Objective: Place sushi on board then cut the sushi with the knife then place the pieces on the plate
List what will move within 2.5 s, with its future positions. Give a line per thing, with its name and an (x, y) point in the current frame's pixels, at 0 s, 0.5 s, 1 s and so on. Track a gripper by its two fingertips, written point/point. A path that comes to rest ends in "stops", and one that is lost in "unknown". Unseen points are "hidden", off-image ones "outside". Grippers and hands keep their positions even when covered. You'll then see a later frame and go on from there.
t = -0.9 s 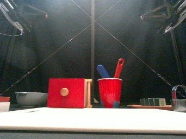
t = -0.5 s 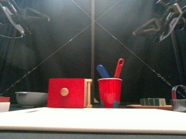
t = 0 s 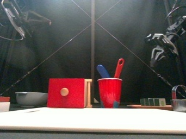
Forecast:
green toy sushi roll: (153, 102) (153, 102) (153, 102) (153, 102) (154, 100) (154, 98)
left gripper: (51, 23)/(49, 24) (50, 27)/(49, 28) (51, 31)/(50, 32) (50, 33)/(49, 34) (49, 34)/(48, 35) (49, 35)/(48, 36)
right gripper: (151, 66)/(153, 66) (149, 81)/(157, 87) (148, 96)/(155, 98) (147, 99)/(154, 100) (148, 100)/(154, 100) (149, 101)/(153, 100)

